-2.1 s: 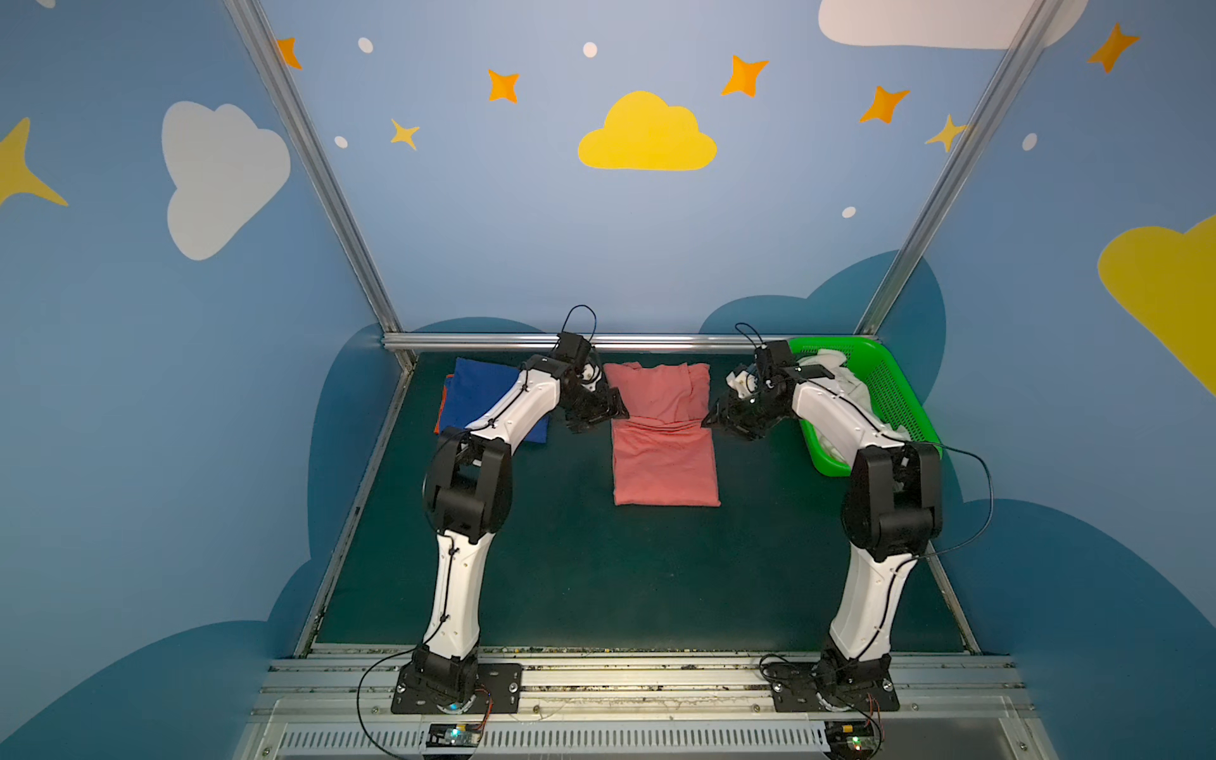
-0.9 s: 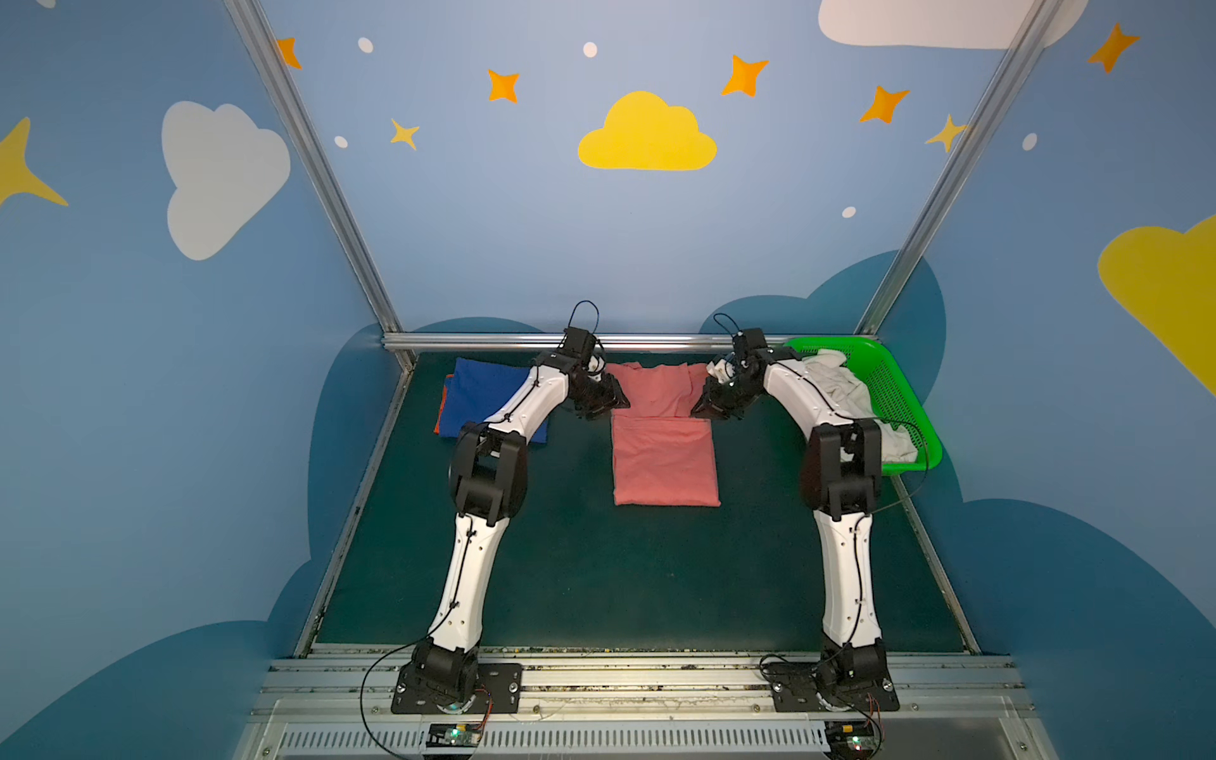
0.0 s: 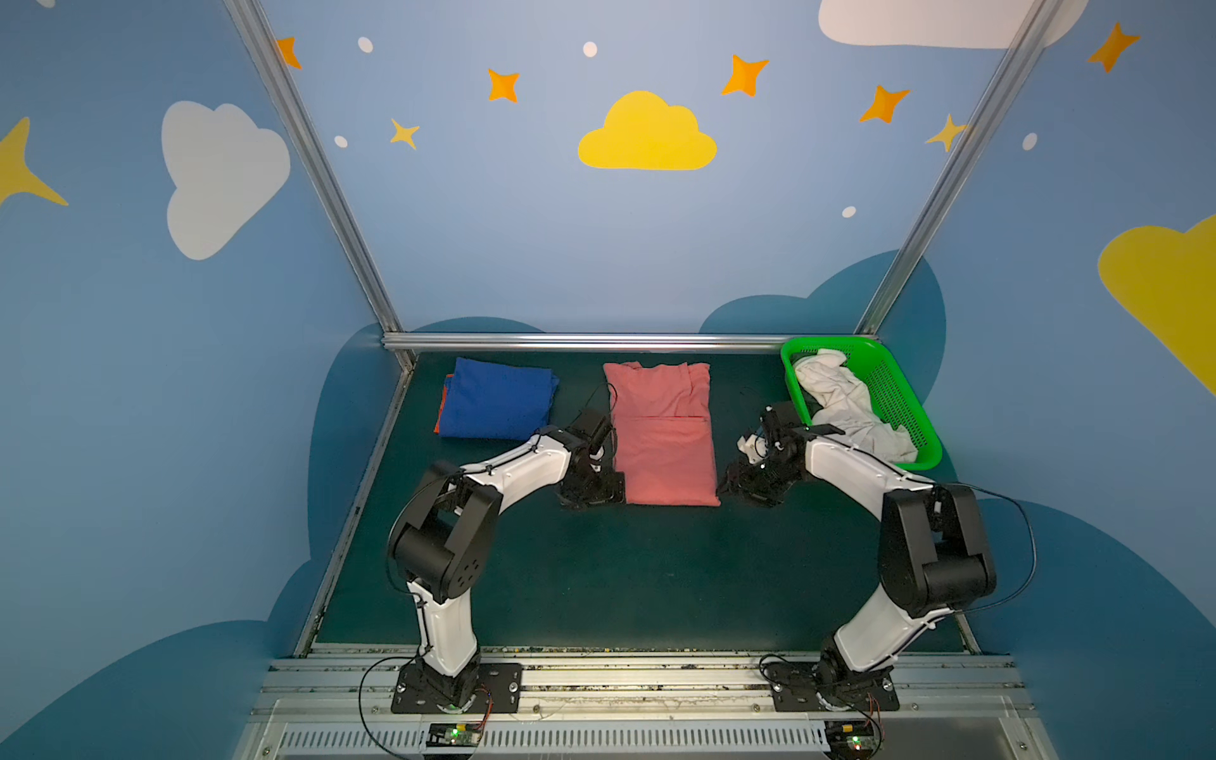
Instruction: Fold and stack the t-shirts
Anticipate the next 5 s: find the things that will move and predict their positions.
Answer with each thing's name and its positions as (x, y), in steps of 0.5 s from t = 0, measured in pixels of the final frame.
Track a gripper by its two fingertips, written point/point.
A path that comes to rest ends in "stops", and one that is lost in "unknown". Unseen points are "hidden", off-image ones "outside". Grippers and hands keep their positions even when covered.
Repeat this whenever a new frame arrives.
pink t-shirt: (663, 435) (663, 435) (663, 445) (663, 456) (673, 492) (676, 479) (675, 462) (673, 458) stops
robot's left gripper: (589, 506)/(625, 504) (608, 500)/(634, 495) (622, 497)/(627, 496) (620, 504)/(620, 504) (621, 547)/(621, 547) (629, 510)/(629, 510) (627, 458)/(627, 458) (634, 417)/(636, 416) (617, 404)/(640, 397) (653, 406)/(654, 406) (650, 411)/(651, 410)
robot's right gripper: (717, 493)/(737, 500) (708, 496)/(728, 503) (712, 500)/(712, 500) (711, 514)/(711, 514) (730, 561)/(730, 561) (738, 534)/(738, 534) (735, 477)/(735, 477) (731, 433)/(731, 434) (716, 422)/(731, 429) (711, 425)/(712, 425) (698, 427)/(698, 427)

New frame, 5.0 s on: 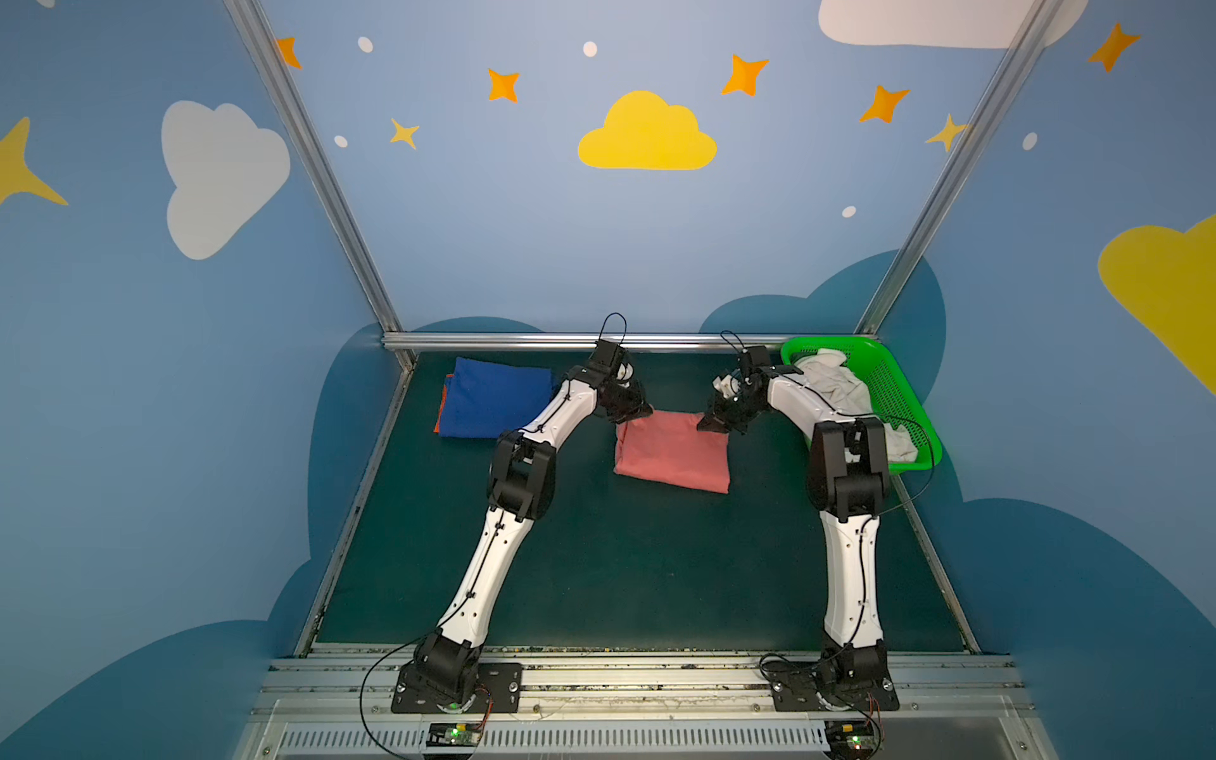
pink t-shirt: (673, 450) (673, 447) (673, 445) (673, 445) (673, 445) (665, 440) (617, 417) (577, 403) (552, 384) (537, 383) (521, 391)
robot's left gripper: (650, 411)/(651, 410) (640, 409)/(643, 407) (603, 394)/(633, 384) (604, 440)/(637, 427) (634, 437)/(654, 427) (640, 434)/(642, 434) (587, 394)/(589, 394) (558, 373)/(559, 374) (538, 351)/(540, 351) (528, 347)/(531, 347) (499, 352)/(501, 352)
robot's right gripper: (698, 427)/(698, 427) (690, 424)/(697, 428) (710, 419)/(733, 428) (713, 461)/(737, 471) (693, 454)/(714, 464) (696, 455)/(717, 466) (724, 450)/(748, 462) (724, 453)/(748, 465) (723, 455)/(747, 468) stops

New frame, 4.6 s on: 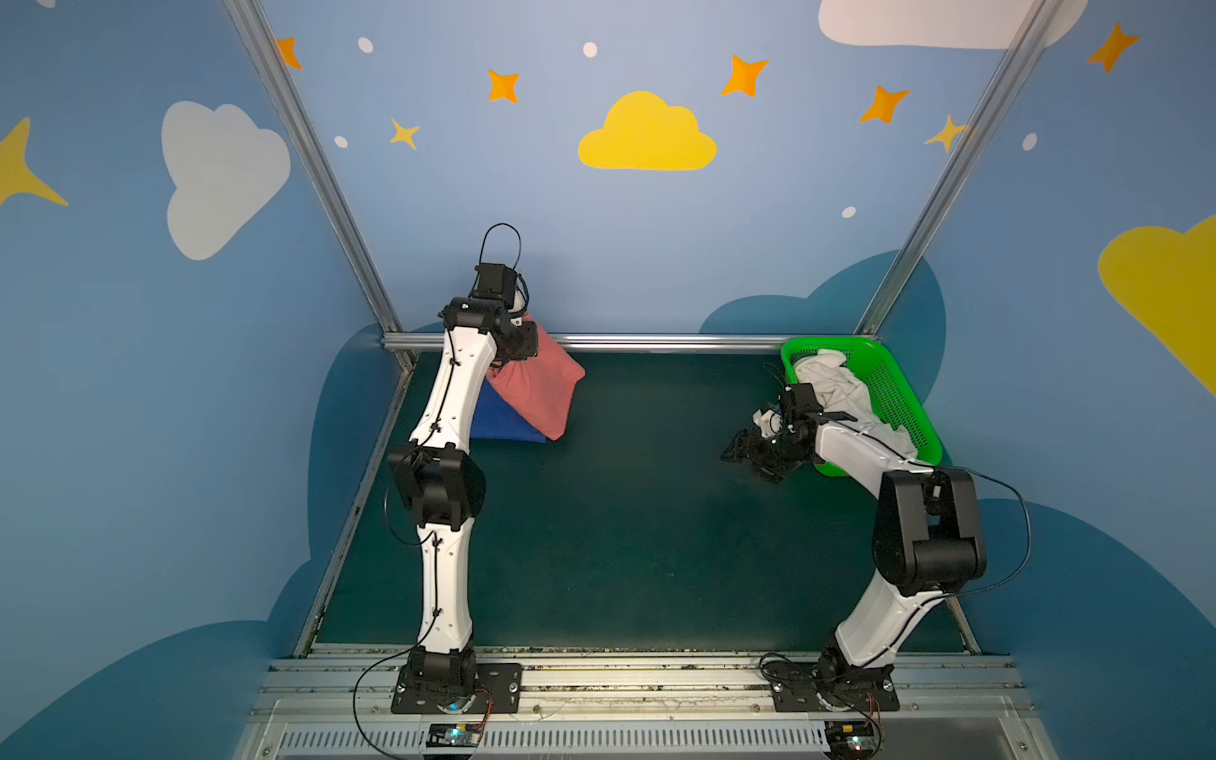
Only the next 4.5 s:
pink t-shirt: (534, 384) (518, 393) (504, 399) stops
robot's left gripper: (522, 349)/(524, 349) (494, 355)/(496, 355) (447, 386)/(483, 384) (423, 368)/(469, 366) (414, 388)/(468, 374) (427, 471)/(476, 456) (462, 476)/(509, 474) (458, 470)/(503, 466) stops
robot's right gripper: (721, 458)/(744, 470) (717, 463)/(740, 475) (711, 463)/(736, 474) (716, 457)/(743, 468) (782, 431)/(826, 441) (778, 473)/(823, 475) (768, 464)/(810, 464) stops

